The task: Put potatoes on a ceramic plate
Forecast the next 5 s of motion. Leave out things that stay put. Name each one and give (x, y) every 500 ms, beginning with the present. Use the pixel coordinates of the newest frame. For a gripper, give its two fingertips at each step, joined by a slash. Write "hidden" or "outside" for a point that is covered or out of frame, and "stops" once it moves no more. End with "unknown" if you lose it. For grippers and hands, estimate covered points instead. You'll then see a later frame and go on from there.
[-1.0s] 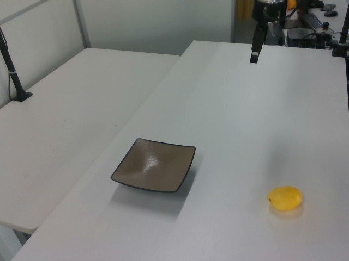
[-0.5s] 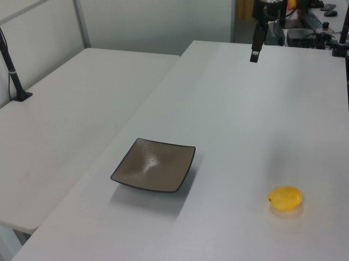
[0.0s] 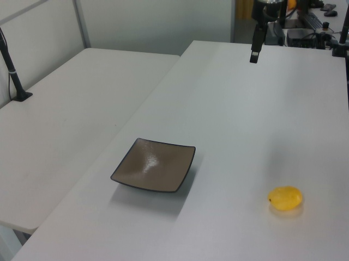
gripper: (256, 53)/(253, 63) (249, 61)/(246, 71) (248, 59)/(245, 70) (249, 61)/(246, 72) (253, 67)/(251, 79) (274, 71)/(280, 84) (304, 63)/(318, 77) (310, 104)/(330, 121) (292, 144)/(310, 163) (282, 173)/(299, 193) (280, 187)/(298, 209)

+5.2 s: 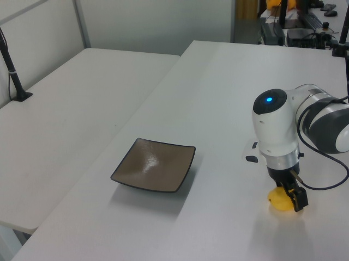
yellow potato: (285, 198) (281, 194) (261, 144) (225, 120) (187, 114) (164, 134) (157, 154) (157, 164) (161, 162) stops
gripper: (281, 190)/(298, 210) (281, 191)/(293, 206) (264, 142)/(272, 155) (234, 98)/(237, 108) (190, 114)/(188, 124) (166, 135)/(162, 145) (161, 152)/(157, 164) (162, 141)/(157, 157) (202, 85)/(194, 98) (252, 40)/(240, 51) (265, 32)/(256, 41)

